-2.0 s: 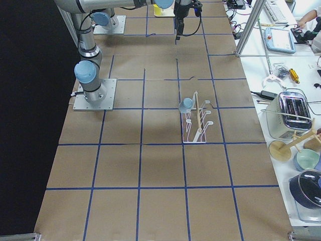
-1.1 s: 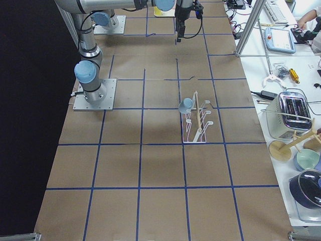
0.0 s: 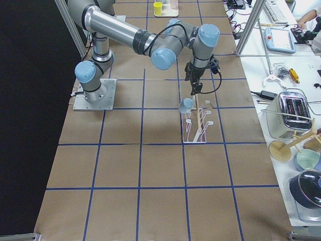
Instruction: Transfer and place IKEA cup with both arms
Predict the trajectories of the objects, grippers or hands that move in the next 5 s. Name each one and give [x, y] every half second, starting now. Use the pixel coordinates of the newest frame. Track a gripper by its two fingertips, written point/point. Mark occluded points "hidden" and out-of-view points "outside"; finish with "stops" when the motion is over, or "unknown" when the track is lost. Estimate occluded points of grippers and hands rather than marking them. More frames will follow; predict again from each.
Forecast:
light blue cup: [186, 105] [186, 105] [186, 105] [186, 105] [186, 105] [185, 105] [185, 105] [185, 105] [186, 103] [183, 91] [181, 78]
robot's right gripper: [187, 80]/[192, 94] [184, 92]/[189, 105] [183, 95]/[187, 108] [183, 97]/[187, 110] [186, 98]/[190, 110] [186, 99]/[190, 109] [186, 98]/[189, 109] [186, 99]/[189, 109] [187, 97]/[190, 106] [186, 92]/[189, 101] [183, 79]/[186, 89]

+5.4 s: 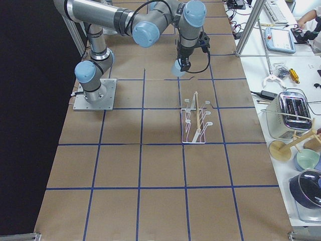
robot's left gripper: outside outside outside outside outside outside outside outside outside outside [170, 0]/outside
robot's right gripper: [180, 61]/[182, 71] [175, 35]/[176, 47] [174, 16]/[175, 27] [174, 4]/[174, 15] [173, 1]/[172, 11] [173, 1]/[172, 11] [173, 1]/[172, 11] [173, 1]/[172, 11] outside/[172, 13] outside/[173, 14] [171, 10]/[172, 26]

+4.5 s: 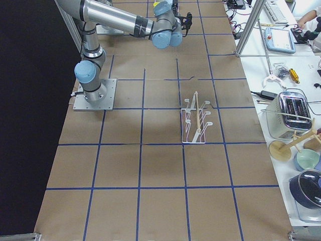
robot's left gripper: outside outside [172, 2]/[172, 2] [174, 2]/[175, 3] [174, 2]/[174, 2] [172, 4]/[172, 4] [170, 6]/[170, 7] [170, 7]/[170, 8] [170, 5]/[170, 8] outside/[169, 3] outside
robot's right gripper: outside/[173, 14] [171, 10]/[172, 26] [177, 28]/[177, 42] [179, 32]/[180, 43] [181, 30]/[181, 40] [181, 31]/[181, 41] [182, 31]/[182, 41] [182, 31]/[182, 41] [181, 31]/[181, 41] stops

